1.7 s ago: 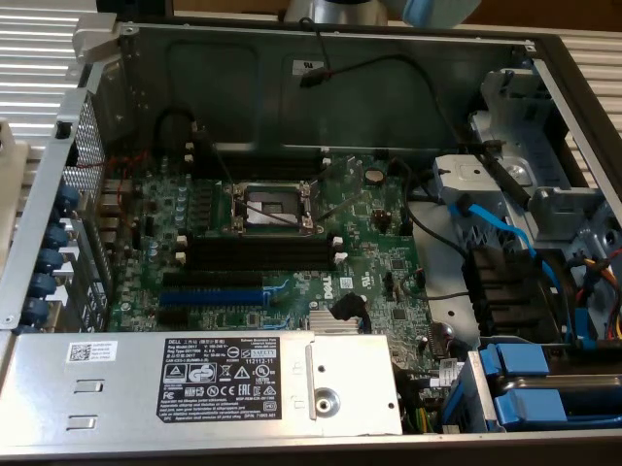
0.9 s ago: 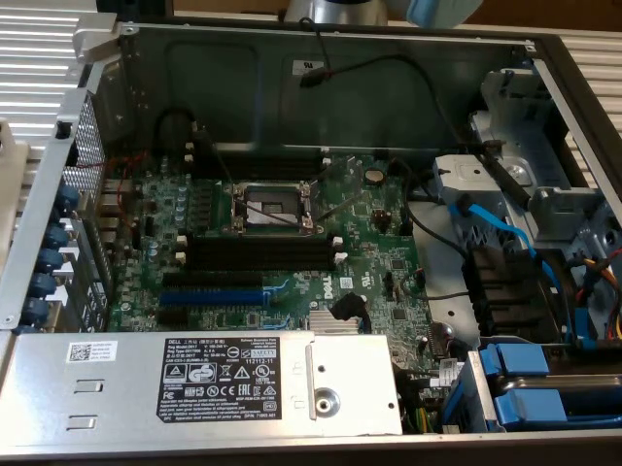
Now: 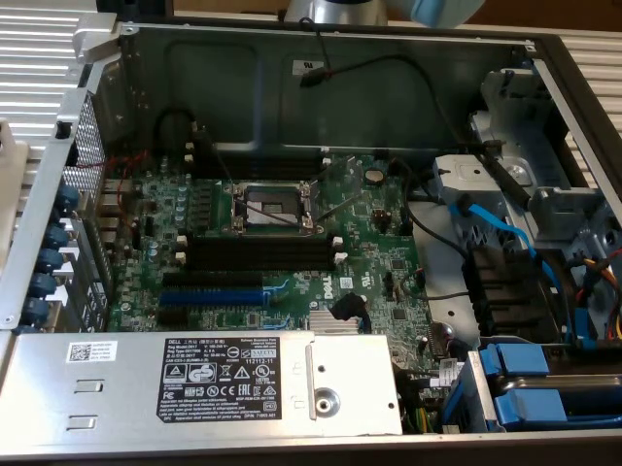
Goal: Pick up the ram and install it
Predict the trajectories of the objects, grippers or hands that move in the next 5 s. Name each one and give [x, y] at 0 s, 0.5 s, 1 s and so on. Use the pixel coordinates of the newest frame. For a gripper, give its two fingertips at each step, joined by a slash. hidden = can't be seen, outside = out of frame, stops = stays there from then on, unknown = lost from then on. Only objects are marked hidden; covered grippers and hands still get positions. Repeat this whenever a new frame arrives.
green RAM stick: hidden hidden hidden hidden hidden hidden hidden hidden [0, 31] [0, 32] [22, 32]

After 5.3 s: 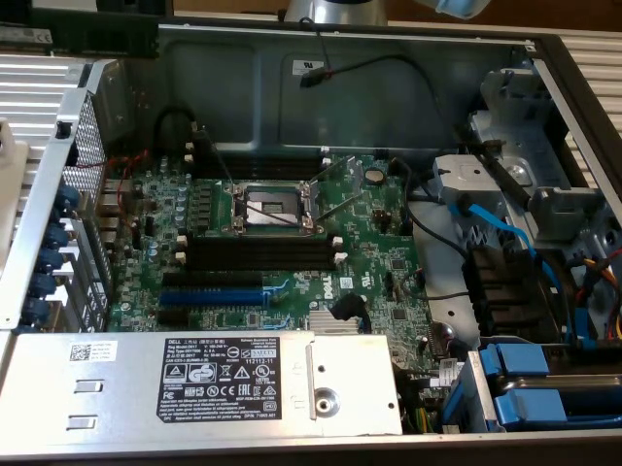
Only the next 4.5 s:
green RAM stick: [36, 32] [62, 32] [88, 33] [114, 33] [143, 33] [175, 32] [200, 27] [216, 18] [233, 11] [254, 6]
gripper: [10, 16]/[10, 14] [40, 17]/[40, 15] [63, 18]/[63, 16] [88, 19]/[88, 17] [124, 21]/[124, 19] [159, 21]/[159, 18] [185, 16]/[185, 14] [201, 8]/[201, 6] outside outside

